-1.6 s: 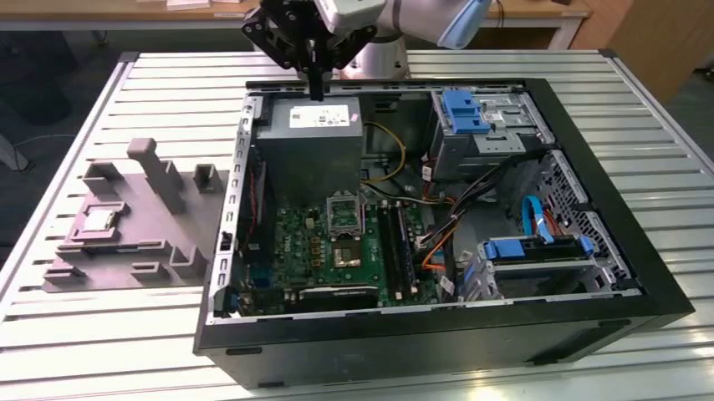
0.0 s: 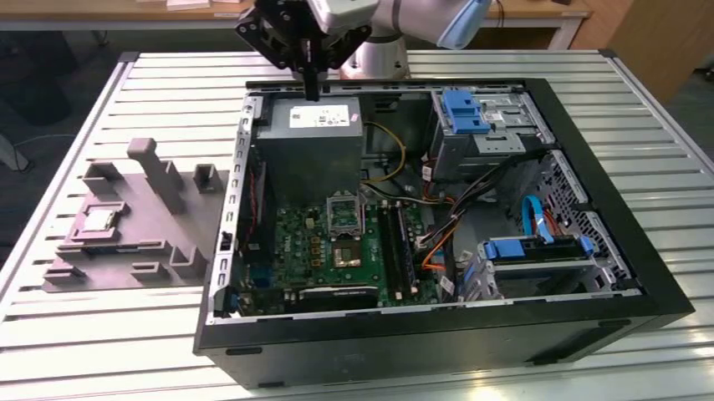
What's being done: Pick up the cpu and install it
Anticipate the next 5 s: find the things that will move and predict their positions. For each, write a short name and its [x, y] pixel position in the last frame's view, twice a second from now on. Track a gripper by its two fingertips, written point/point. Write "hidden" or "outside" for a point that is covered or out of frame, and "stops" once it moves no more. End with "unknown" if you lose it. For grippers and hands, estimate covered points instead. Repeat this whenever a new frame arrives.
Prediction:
black robot gripper: [309, 99]/[316, 99] [308, 99]/[315, 99] [307, 99]/[313, 99] [305, 99]/[312, 99] [304, 99]/[311, 99] [302, 100]/[309, 100] [301, 100]/[308, 100] [300, 100]/[306, 100] stops

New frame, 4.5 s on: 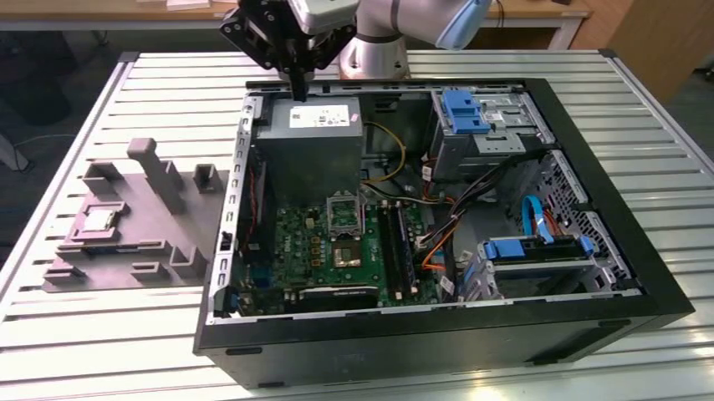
black robot gripper: [297, 100]/[303, 100] [295, 100]/[301, 100] [293, 100]/[300, 100] [291, 100]/[298, 100] [290, 100]/[296, 100] [288, 100]/[295, 100] [287, 100]/[294, 100] [285, 100]/[292, 100] stops

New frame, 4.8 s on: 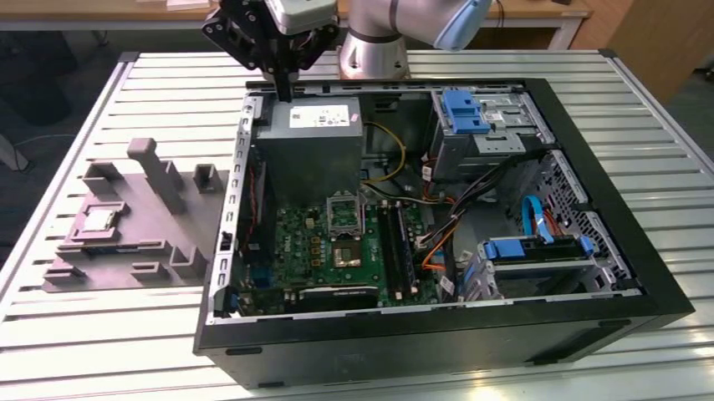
black robot gripper: [281, 100]/[288, 100] [280, 101]/[286, 101] [278, 101]/[284, 101] [276, 101]/[282, 101] [274, 101]/[281, 101] [273, 101]/[280, 101] [272, 101]/[279, 101] [271, 101]/[277, 101] stops

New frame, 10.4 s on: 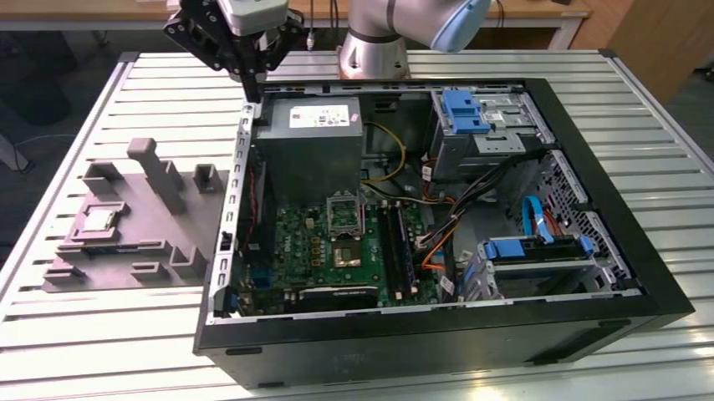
black robot gripper: [250, 101]/[257, 101] [249, 101]/[255, 101] [247, 101]/[254, 101] [246, 101]/[252, 101] [245, 101]/[251, 101] [244, 101]/[250, 101] [242, 101]/[249, 101] [241, 101]/[247, 101] stops

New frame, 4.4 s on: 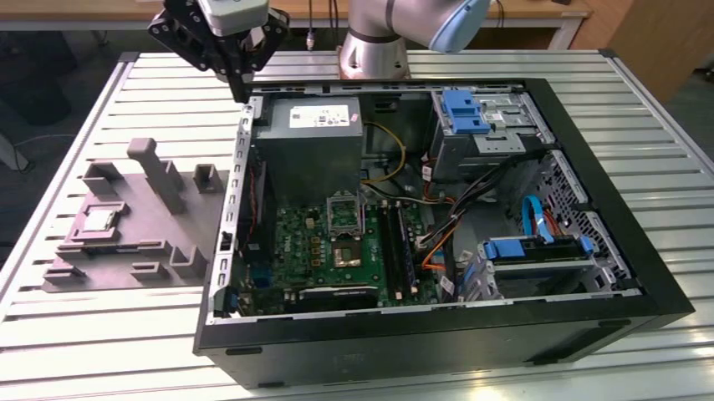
black robot gripper: [238, 101]/[244, 101] [236, 101]/[242, 102] [234, 101]/[240, 102] [232, 101]/[238, 102] [230, 101]/[237, 102] [227, 101]/[234, 102] [224, 101]/[231, 102] [221, 102]/[228, 102] [219, 102]/[225, 102] stops

